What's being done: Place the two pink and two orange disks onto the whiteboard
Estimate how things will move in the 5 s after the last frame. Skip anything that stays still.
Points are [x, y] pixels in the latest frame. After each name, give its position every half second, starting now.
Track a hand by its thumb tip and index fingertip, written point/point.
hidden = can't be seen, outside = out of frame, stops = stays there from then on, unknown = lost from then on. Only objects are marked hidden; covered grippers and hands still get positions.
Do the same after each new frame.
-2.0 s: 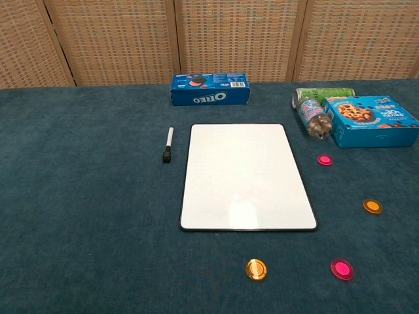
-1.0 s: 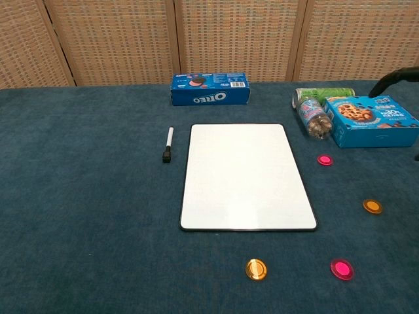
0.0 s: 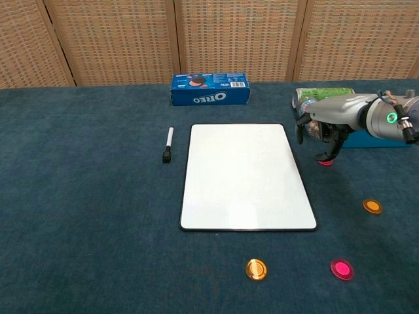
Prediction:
pink disk: [325, 160] [325, 160] [325, 160] [323, 159] [315, 156] [269, 137] [221, 155] [212, 161] stops
right robot hand: [317, 158]/[301, 143] [323, 162]/[309, 145] [329, 168]/[317, 151] [331, 167]/[320, 153] [321, 163]/[316, 151] [274, 144]/[272, 133] [254, 138]/[236, 94] [328, 162]/[308, 136] [368, 201]/[349, 181] [376, 215]/[357, 195] [375, 220]/[359, 202]

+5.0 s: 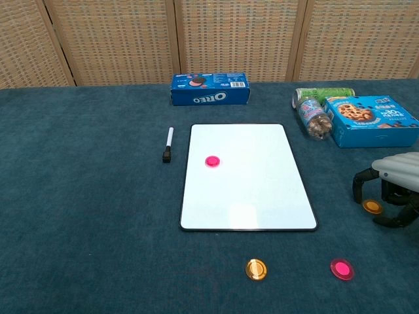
orange disk: [373, 206] [373, 206] [371, 207] [362, 205] [313, 156] [262, 137] [254, 156] [253, 160] stops
right robot hand: [375, 220]/[359, 202] [380, 214]/[367, 199] [380, 213]/[368, 199] [370, 213]/[360, 199] [321, 162]/[313, 149] [268, 143]/[263, 132] [290, 150]/[275, 128] [349, 211]/[303, 166] [364, 256]/[323, 219] [355, 269]/[322, 236] [345, 279]/[316, 249]

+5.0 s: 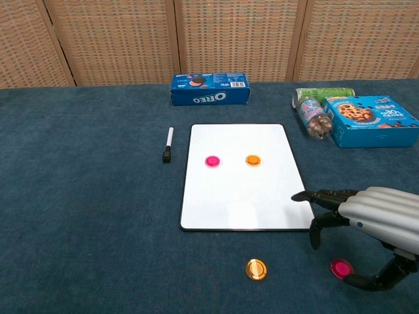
pink disk: [342, 269] [342, 269] [341, 268] [346, 264] [312, 205] [238, 162] [194, 171] [191, 172] [193, 188] stops
right robot hand: [345, 279]/[316, 249] [346, 283]/[318, 253] [348, 282]/[328, 262] [352, 276]/[335, 257] [317, 217]/[301, 200] [240, 172]/[230, 158] [195, 181]/[187, 168] [196, 176]/[184, 153] [219, 160]/[185, 92] outside outside

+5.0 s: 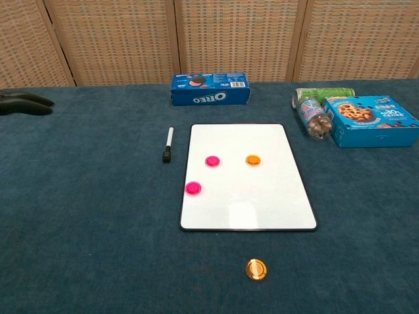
orange disk: [256, 270] [256, 270] [256, 270] [256, 270] [256, 270] [256, 270] [256, 270] [252, 273] [248, 270] [249, 248] [239, 199]
left robot hand: [0, 186]/[51, 111] [86, 268]/[179, 184] [169, 266]/[219, 230] [209, 273]/[249, 249] [234, 277]/[271, 256] [241, 284]/[276, 264] [244, 281]/[274, 265] [244, 278]/[264, 267] [241, 266]/[247, 261] [243, 245]/[246, 241] [232, 198]/[235, 193]

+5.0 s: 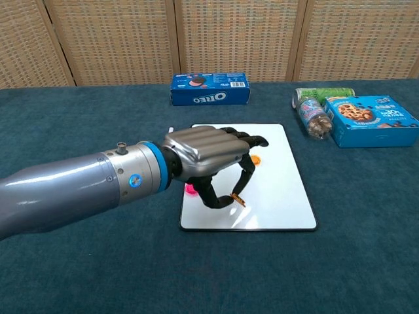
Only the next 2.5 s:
orange disk: [238, 200] [243, 179] [249, 183] [246, 187] stops
left robot hand: [232, 200]/[234, 194] [237, 179]/[239, 173] [242, 181]/[249, 172] [242, 165]/[275, 125] [176, 138]/[220, 68] outside

